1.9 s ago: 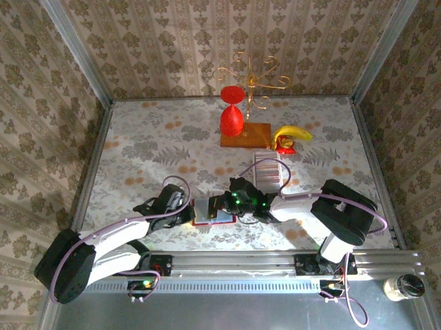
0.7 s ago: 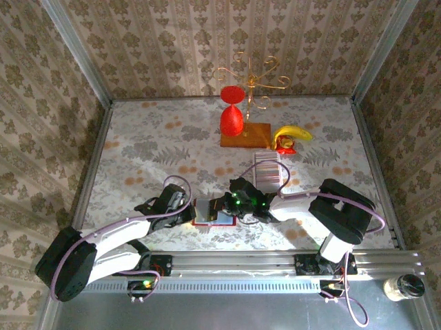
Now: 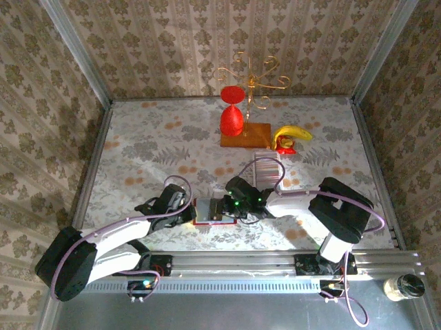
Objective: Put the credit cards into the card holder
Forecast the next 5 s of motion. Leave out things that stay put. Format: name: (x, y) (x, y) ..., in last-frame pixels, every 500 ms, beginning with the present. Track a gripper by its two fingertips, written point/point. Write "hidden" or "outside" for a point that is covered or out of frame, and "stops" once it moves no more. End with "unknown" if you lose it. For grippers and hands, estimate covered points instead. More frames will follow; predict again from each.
black credit card: (214, 209) (213, 209) (212, 210) (209, 210) (208, 210) stops
robot's right gripper: (219, 211)/(222, 212) (215, 210)/(218, 210) (216, 209)/(220, 210) (211, 211)/(216, 211) (214, 207)/(218, 207) (214, 210)/(218, 210) (210, 210)/(213, 210) (212, 208)/(218, 208) (223, 214)/(232, 214) (223, 215)/(232, 215) (215, 213)/(224, 213)

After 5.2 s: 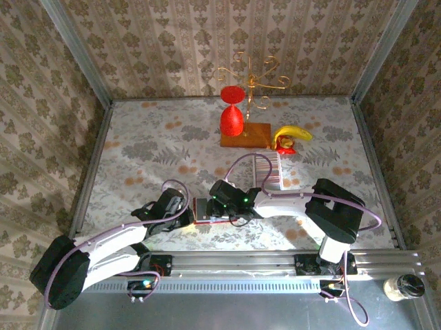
robot's left gripper: (191, 217)/(193, 216) (193, 216)/(194, 215) (183, 216)/(187, 215) (171, 215)/(180, 213) (183, 213)/(194, 210) stops
robot's right gripper: (211, 210)/(220, 212) (201, 207)/(210, 209) (198, 207)/(206, 209) (195, 192)/(205, 193) (250, 197)/(256, 177) (271, 205)/(267, 187) (269, 202)/(265, 187) (269, 199)/(267, 191) (270, 197)/(270, 194) (270, 202)/(270, 202) (254, 184)/(254, 184)

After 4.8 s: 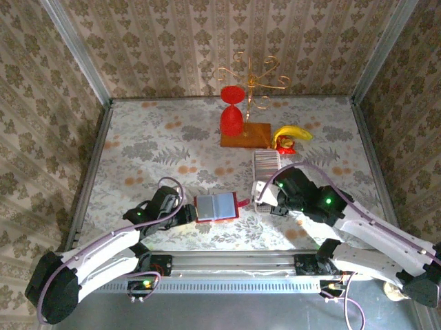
black credit card: hidden (224, 198) (221, 200) (218, 201) (218, 200) (220, 201) (220, 201) (220, 202) stops
robot's left gripper: (186, 214)/(195, 212) (188, 211)/(195, 209) (190, 209)/(196, 207) (193, 209)/(198, 207) stops
robot's right gripper: (264, 196)/(264, 196) (234, 190)/(234, 190) (223, 198)/(223, 198) (221, 201)/(221, 201) (218, 199)/(218, 199) (223, 201)/(223, 201) (221, 200)/(221, 200) (224, 203)/(224, 203) (221, 202)/(221, 202) (219, 204)/(219, 204) (220, 206)/(220, 206)

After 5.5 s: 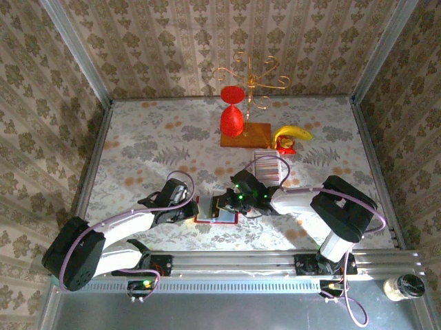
black credit card: (217, 206) (215, 207) (215, 208) (211, 208) stops
robot's right gripper: (219, 206)/(219, 206) (217, 206)/(219, 207) (220, 207)/(224, 209) (213, 207)/(217, 207) (214, 207)/(220, 208) (228, 215)/(238, 217) (227, 216)/(237, 217) (228, 213)/(238, 214) (226, 214)/(236, 215) (214, 212)/(224, 214) (207, 209)/(217, 212)

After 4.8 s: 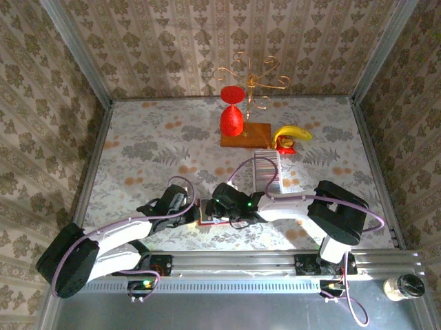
robot's left gripper: (197, 213)/(199, 212) (197, 214)/(199, 213) (192, 216)/(195, 215) (176, 217)/(184, 214) (179, 217)/(189, 214) (192, 210)/(199, 208) (193, 207)/(199, 206) (196, 205)/(201, 204) (200, 201)/(204, 200) (196, 198)/(200, 197) (192, 204)/(196, 203)
robot's right gripper: (210, 210)/(219, 213) (206, 208)/(215, 211) (199, 206)/(207, 209) (189, 199)/(197, 201) (218, 187)/(229, 178) (267, 204)/(269, 186) (271, 202)/(270, 183) (269, 203)/(266, 183) (268, 200)/(265, 186) (267, 197)/(266, 189) (267, 196)/(267, 190)

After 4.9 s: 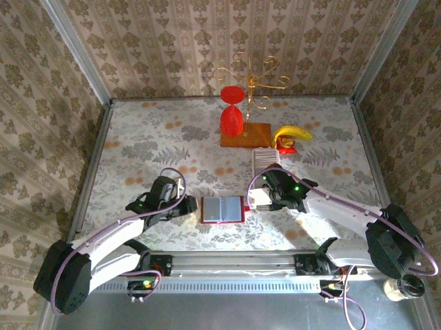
black credit card: hidden hidden hidden hidden hidden (244, 188) (232, 203) (226, 206) (224, 207) stops
robot's left gripper: (192, 204)/(196, 203) (193, 207)/(197, 206) (195, 209)/(199, 208) (197, 209)/(201, 208) (197, 210)/(200, 209) (196, 210)/(201, 209) (194, 211)/(202, 209) (193, 214)/(202, 212) stops
robot's right gripper: (267, 196)/(266, 190) (268, 194)/(267, 190) (268, 193)/(268, 189) (269, 193)/(269, 191) (267, 201)/(267, 201) (250, 188)/(250, 188) (232, 204)/(232, 204) (226, 204)/(226, 204) (226, 206)/(226, 206) (226, 206)/(226, 206) (221, 204)/(221, 204)

